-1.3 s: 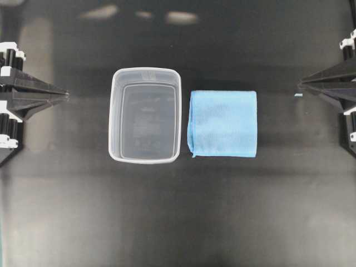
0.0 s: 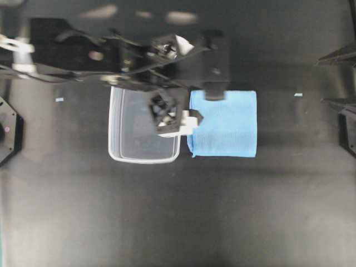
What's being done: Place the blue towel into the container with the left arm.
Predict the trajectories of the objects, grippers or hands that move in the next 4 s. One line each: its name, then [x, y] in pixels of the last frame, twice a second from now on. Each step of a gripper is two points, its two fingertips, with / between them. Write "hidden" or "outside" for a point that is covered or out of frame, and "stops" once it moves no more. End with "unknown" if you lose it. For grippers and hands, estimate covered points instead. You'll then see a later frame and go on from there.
blue towel: [223, 123] [223, 123] [223, 125] [229, 121] [197, 113] [153, 110] [147, 114] [145, 117] [145, 117]
left gripper: [205, 78]/[203, 117] [221, 92]/[219, 131] [224, 108]/[223, 128] [224, 112]/[223, 118] [185, 102]/[185, 107] [139, 100]/[139, 104] [137, 103]/[137, 108] [146, 90]/[146, 121] [126, 85]/[126, 121]

